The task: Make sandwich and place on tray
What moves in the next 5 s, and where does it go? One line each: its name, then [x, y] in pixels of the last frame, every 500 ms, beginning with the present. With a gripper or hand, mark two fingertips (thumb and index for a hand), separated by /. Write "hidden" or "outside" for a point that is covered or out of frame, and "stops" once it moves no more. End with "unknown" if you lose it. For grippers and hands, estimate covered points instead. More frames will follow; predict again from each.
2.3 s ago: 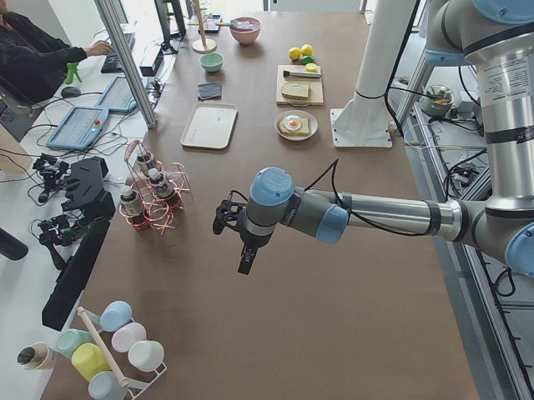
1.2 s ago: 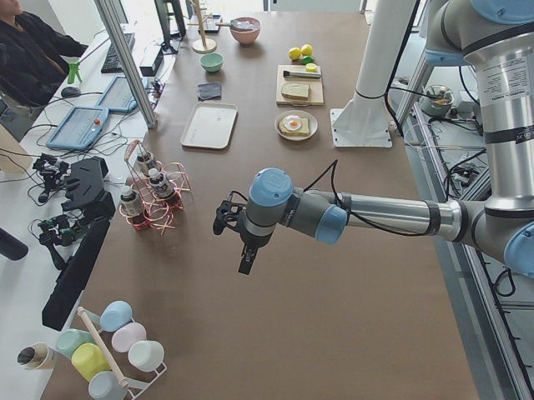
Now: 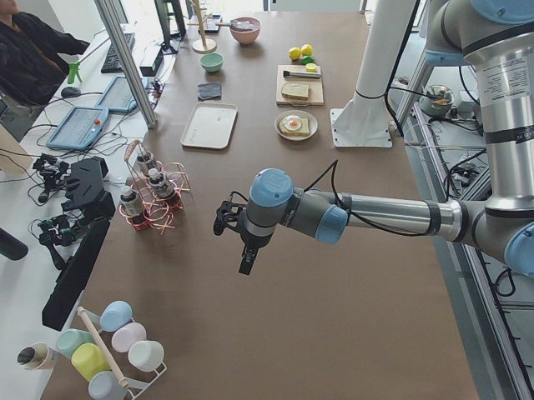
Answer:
human hand on the left: outside outside [58, 84]/[61, 86] [50, 92]/[55, 94] [43, 99]/[49, 102] [40, 101]/[46, 105] stops
robot's left gripper: [244, 270]/[253, 243] [244, 270]/[253, 242] [244, 269]/[252, 242] [244, 269]/[252, 242] [244, 269]/[253, 241] [244, 269]/[253, 241] [245, 269]/[254, 242] [244, 267]/[253, 240] [239, 249]/[247, 222] [243, 228]/[247, 203] [246, 215]/[249, 191]
robot's right gripper: [274, 2]/outside [273, 2]/outside [273, 3]/outside [273, 3]/outside [273, 3]/outside [273, 3]/outside [273, 3]/outside [271, 4]/outside [269, 11]/[266, 5] [267, 23]/[266, 18] [272, 38]/[272, 34]

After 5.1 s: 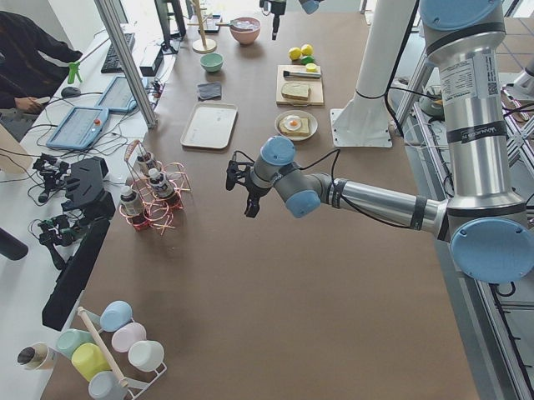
robot's left gripper: [247, 213]/[250, 190] [255, 202]/[256, 180] [256, 198]/[257, 176] [256, 198]/[257, 176] [256, 199]/[257, 177] [256, 199]/[257, 177] [256, 199]/[257, 177] stops
robot's right gripper: [273, 41]/[274, 36] [285, 58]/[285, 53] [296, 75]/[295, 70] [299, 87]/[297, 83] [298, 88]/[297, 84] [298, 88]/[297, 84] [296, 87]/[296, 85] [296, 87]/[296, 87] [294, 83]/[294, 82] [291, 80]/[291, 80] [290, 85]/[290, 85]

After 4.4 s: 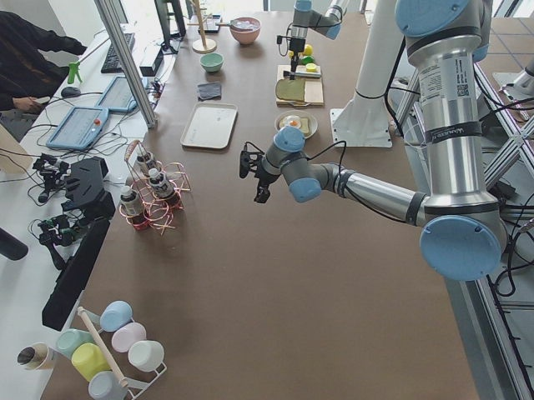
plain bread slice: [290, 90] [292, 97] [293, 104] [295, 112] [296, 119] stops
robot's left gripper: [256, 201]/[257, 179] [256, 203]/[256, 181] [256, 205]/[256, 183] [256, 206]/[256, 185] [256, 207]/[256, 185] [255, 204]/[255, 182] [257, 190]/[256, 169] [273, 161]/[273, 141] [288, 147]/[288, 130] [290, 144]/[290, 133] [293, 144]/[293, 135]
robot's right gripper: [291, 80]/[291, 80] [290, 84]/[290, 84] [298, 98]/[298, 98] [298, 108]/[298, 108] [297, 112]/[297, 112] [293, 108]/[294, 107] [283, 91]/[285, 90] [270, 74]/[274, 73] [267, 61]/[269, 60] stops

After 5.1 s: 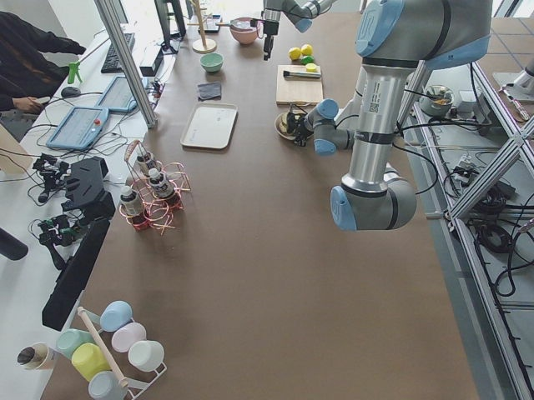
plain bread slice: [296, 122] [295, 118] [285, 111] [259, 103] [231, 102] [218, 110] [207, 117] stops
round white plate: [296, 125] [295, 122] [286, 115] [259, 107] [232, 107] [219, 114] [208, 121] stops
bread slice with fried egg: [295, 125] [293, 122] [285, 115] [259, 107] [231, 107] [218, 115] [207, 122] stops
robot's left gripper: [293, 144]/[293, 136] [293, 139]/[293, 138] [289, 133]/[289, 132] [263, 122]/[263, 121] [237, 120]/[237, 120] [219, 130]/[219, 130] [215, 135]/[215, 135] [216, 139]/[213, 132] [221, 138]/[215, 122] [235, 137]/[231, 120] [231, 143]/[231, 127]
robot's right gripper: [265, 61]/[268, 59] [265, 61]/[268, 59] [265, 61]/[268, 59] [265, 61]/[268, 59] [265, 61]/[267, 59] [264, 62]/[267, 60] [264, 62]/[266, 60] [263, 62]/[266, 60] [263, 62]/[265, 60] [256, 54]/[259, 51] [252, 37]/[252, 30]

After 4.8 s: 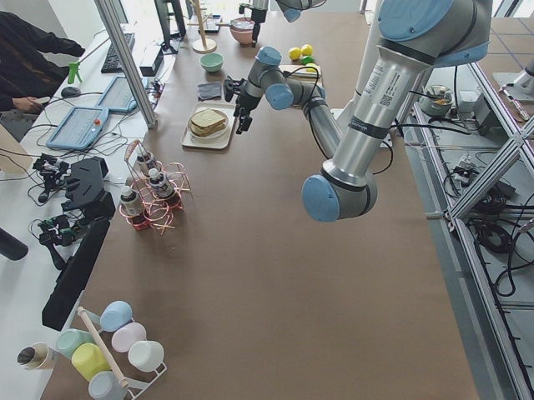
human hand on the left: [38, 101]/[43, 105] [38, 101]/[43, 105] [38, 101]/[43, 105] [38, 101]/[43, 105] [38, 101]/[43, 105] [38, 101]/[43, 105] [38, 101]/[43, 105] [38, 101]/[43, 105] [38, 101]/[43, 105] [43, 94]/[48, 99] [55, 78]/[59, 83]
robot's left gripper: [237, 135]/[235, 119] [223, 158]/[226, 142] [209, 208]/[217, 186] [229, 252]/[237, 224] [234, 264]/[243, 236] stops
robot's right gripper: [253, 47]/[254, 42] [257, 27]/[255, 19] [268, 11]/[266, 5] [270, 7]/[269, 2] stops

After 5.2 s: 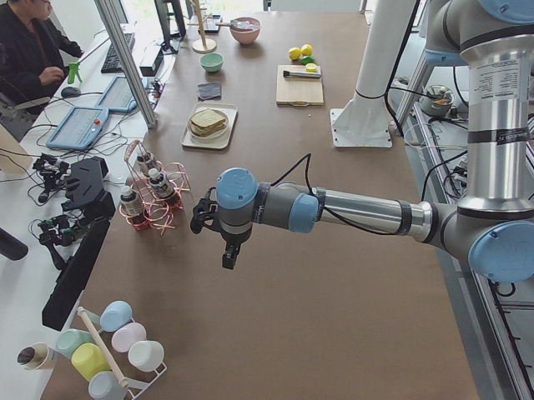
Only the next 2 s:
human hand on the left: [60, 71]/[63, 77] [88, 55]/[94, 55] [103, 46]/[111, 44] stops

